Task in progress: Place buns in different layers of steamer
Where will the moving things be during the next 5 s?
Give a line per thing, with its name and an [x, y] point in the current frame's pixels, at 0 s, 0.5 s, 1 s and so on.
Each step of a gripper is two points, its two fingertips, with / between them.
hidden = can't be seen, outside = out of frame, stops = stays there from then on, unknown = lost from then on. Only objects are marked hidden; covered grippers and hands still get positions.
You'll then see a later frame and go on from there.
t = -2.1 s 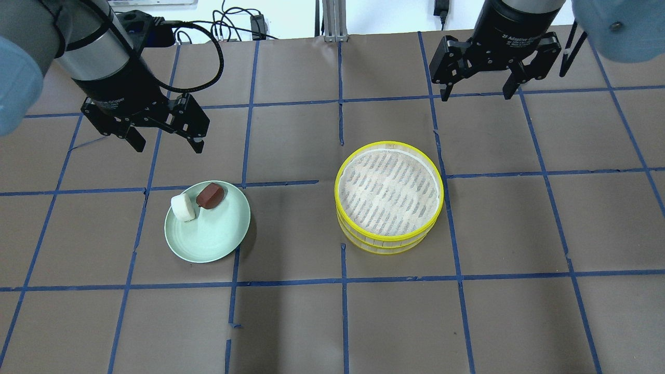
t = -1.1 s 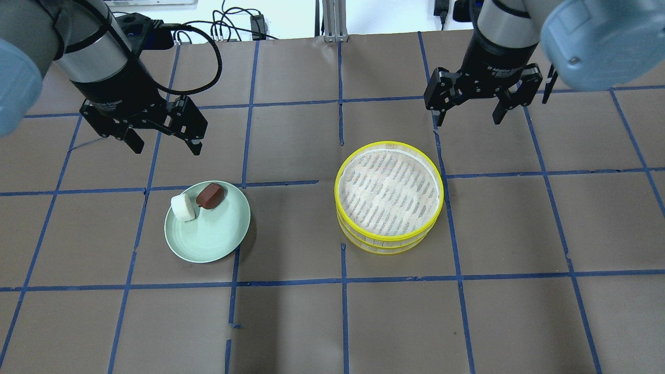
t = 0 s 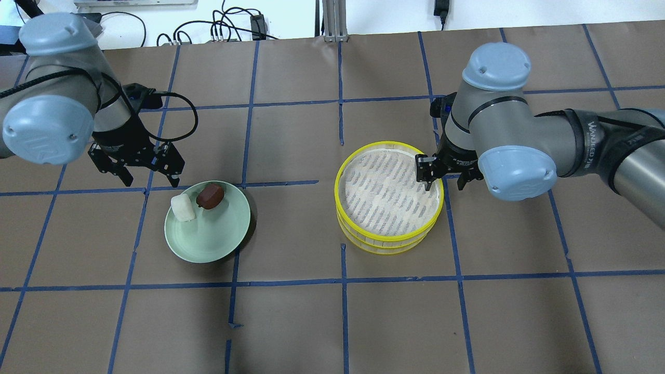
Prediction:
yellow-rimmed steamer layer: [389, 193] [390, 193] [394, 188] [431, 166] [484, 158] [514, 159] [516, 159] [517, 159] [514, 158] [510, 156] [493, 154]
white bun: [183, 208] [183, 208] [183, 208] [183, 208] [183, 208] [183, 205] [202, 169] [302, 158] [341, 165] [368, 175] [384, 181]
robot's left gripper: [131, 182]/[174, 183] [137, 198]/[176, 196] [149, 193]/[186, 188] [153, 197]/[190, 191] [164, 202]/[193, 197] [175, 198]/[180, 197] [195, 161]/[199, 160] [309, 151]/[312, 149] [363, 167]/[369, 162] [355, 180]/[387, 160] [268, 149]/[308, 144]
robot's right gripper: [427, 184]/[461, 184] [439, 187]/[450, 187] [445, 184]/[449, 184] [477, 166]/[481, 166] [549, 155]/[553, 155] [570, 157]/[574, 157] [572, 157]/[576, 157] [573, 158]/[577, 158] [575, 157]/[579, 158] [575, 156]/[579, 156] [544, 146]/[548, 146]

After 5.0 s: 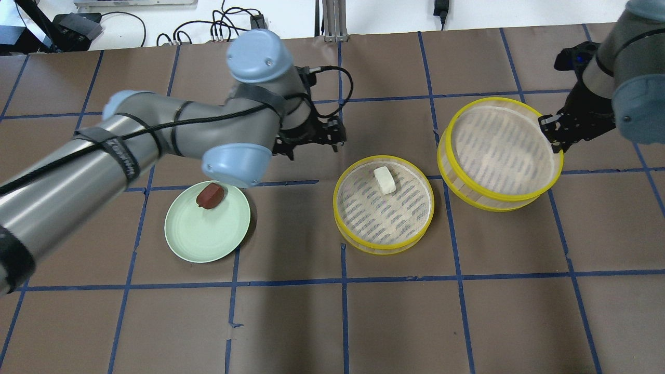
yellow-rimmed steamer layer: [500, 154] [430, 164] [392, 187] [390, 189] [389, 191] stops
brown bun: [210, 195] [210, 195] [210, 195] [211, 195] [211, 195] [212, 195] [220, 179] [232, 164] [252, 157] [268, 152] [301, 150]
robot's left gripper: [280, 152]/[320, 146] [189, 151]/[228, 147] [185, 180]/[222, 177] [189, 190]/[226, 186] [193, 196]/[228, 193] [201, 197]/[222, 195] [203, 175]/[207, 175] [228, 164]/[232, 163] [254, 151]/[258, 150] [259, 149]/[263, 148] [300, 148]/[304, 146]
robot's right gripper: [551, 147]/[555, 147] [483, 149]/[487, 148] [442, 169]/[446, 168] [437, 174]/[441, 173] [438, 173]/[441, 172] [437, 174]/[440, 173] [434, 175]/[437, 174] [434, 176]/[438, 175] [433, 177]/[440, 175] [426, 155]/[463, 145] [423, 106]/[475, 97]

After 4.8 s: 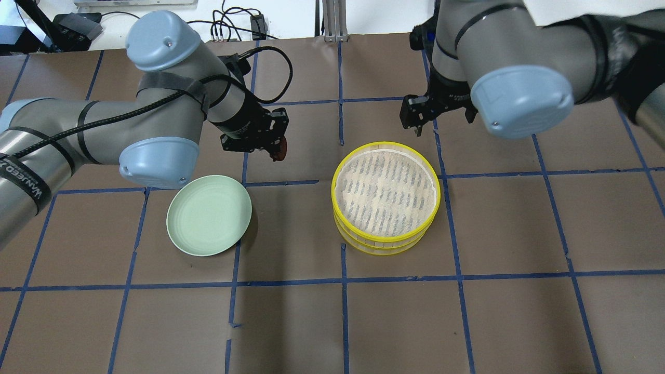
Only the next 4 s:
brown bun: [277, 149] [343, 152] [360, 158] [373, 163] stops
robot's left gripper: [280, 149]/[284, 147] [335, 151]/[339, 148] [364, 159]/[372, 152] [344, 163]/[380, 137] [268, 148]/[310, 137] [187, 134]/[232, 117] [142, 138]/[195, 123] [141, 144]/[194, 130] [132, 147]/[187, 140]
robot's right gripper: [419, 124]/[468, 113] [441, 90]/[497, 83] [452, 87]/[509, 82] [453, 91]/[510, 86] [456, 92]/[513, 87] stops

